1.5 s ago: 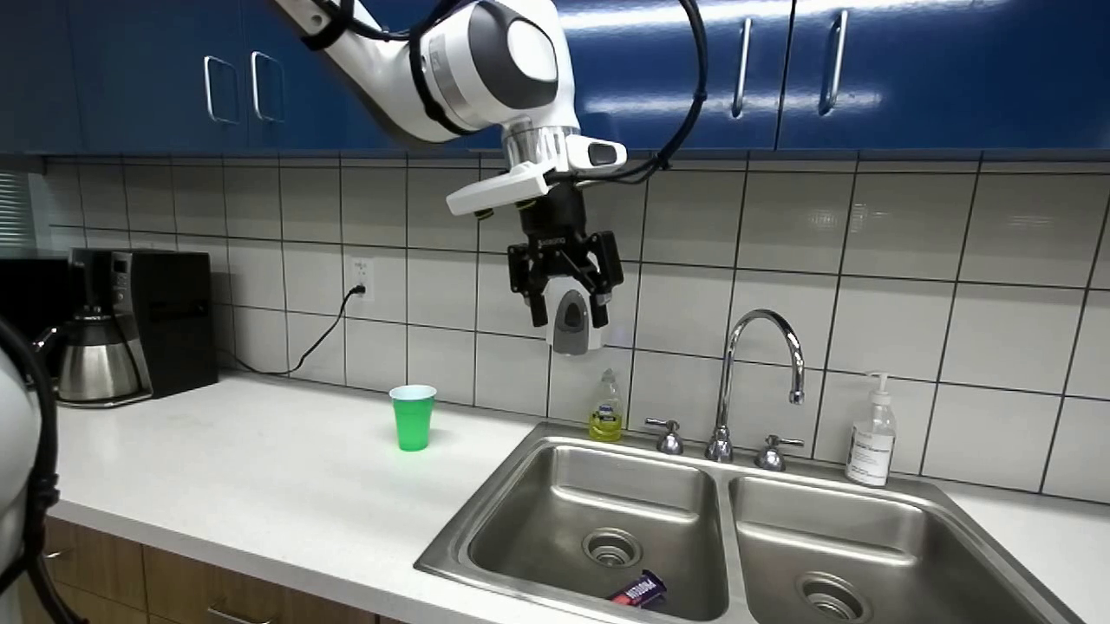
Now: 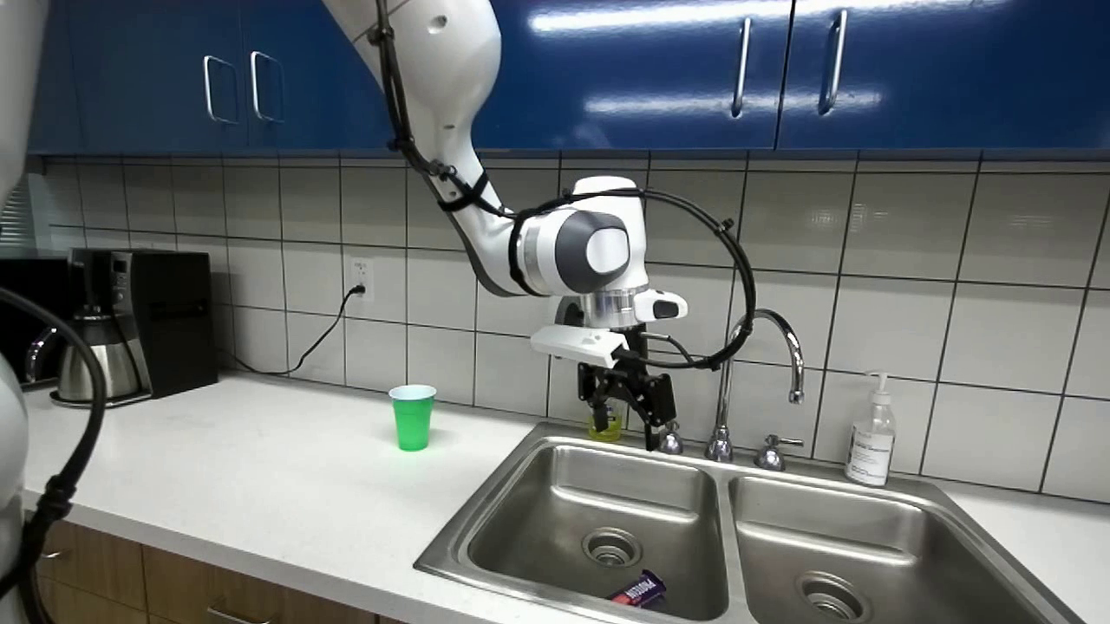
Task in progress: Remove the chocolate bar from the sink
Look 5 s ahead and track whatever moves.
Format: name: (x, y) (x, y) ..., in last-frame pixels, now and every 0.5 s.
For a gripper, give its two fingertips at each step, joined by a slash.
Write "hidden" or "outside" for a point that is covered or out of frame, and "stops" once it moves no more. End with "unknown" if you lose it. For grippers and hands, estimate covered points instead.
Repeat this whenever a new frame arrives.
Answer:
gripper: (654, 448)/(604, 433) (650, 487)/(604, 470) (647, 529)/(603, 508) (646, 565)/(603, 540) (645, 568)/(602, 543) (645, 568)/(602, 543) (649, 583)/(607, 559) (651, 595)/(610, 571) (648, 613)/(609, 588) (642, 604)/(619, 590) (639, 601)/(624, 592)

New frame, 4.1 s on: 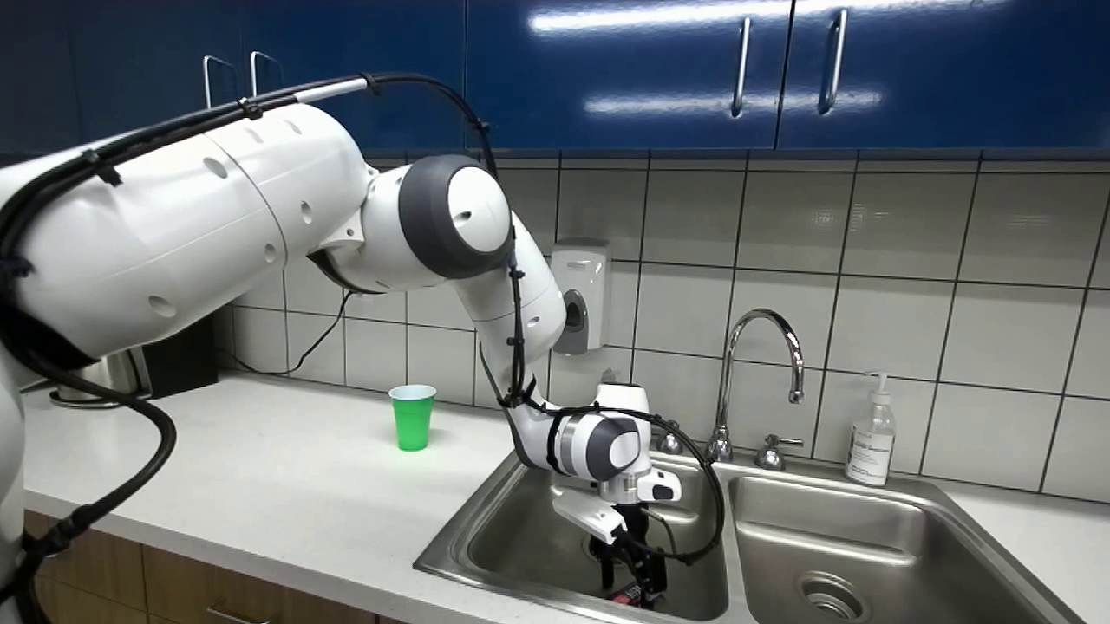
purple chocolate bar: (635, 593) (631, 593) (629, 566) (627, 538) (609, 504) (551, 484) (469, 494) (405, 509) (382, 518) (375, 524) (369, 531)
gripper: (648, 612)/(609, 588) (640, 602)/(622, 592) (639, 600)/(624, 591) (641, 553)/(627, 545) (628, 504)/(612, 498) (569, 479)/(551, 479) (482, 487)/(462, 491) (414, 502)/(393, 508) (389, 509)/(366, 515) (385, 513)/(362, 519) (383, 523)/(360, 529)

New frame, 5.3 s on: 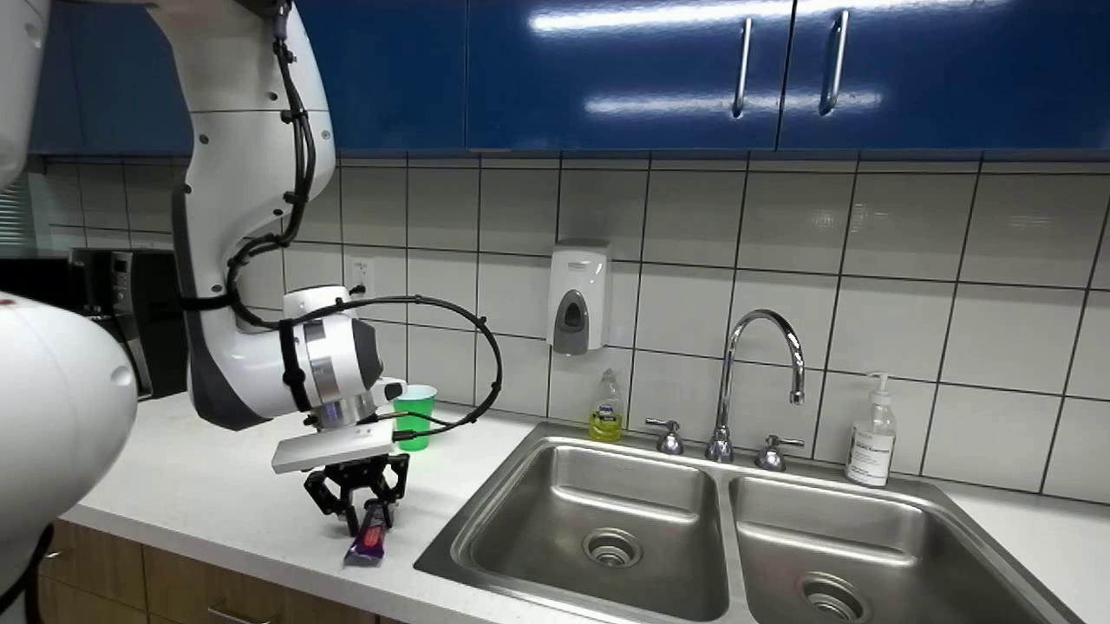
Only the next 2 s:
gripper: (388, 523)/(357, 531) (404, 508)/(344, 523) (413, 481)/(354, 495) (417, 480)/(357, 485) (415, 480)/(356, 474)

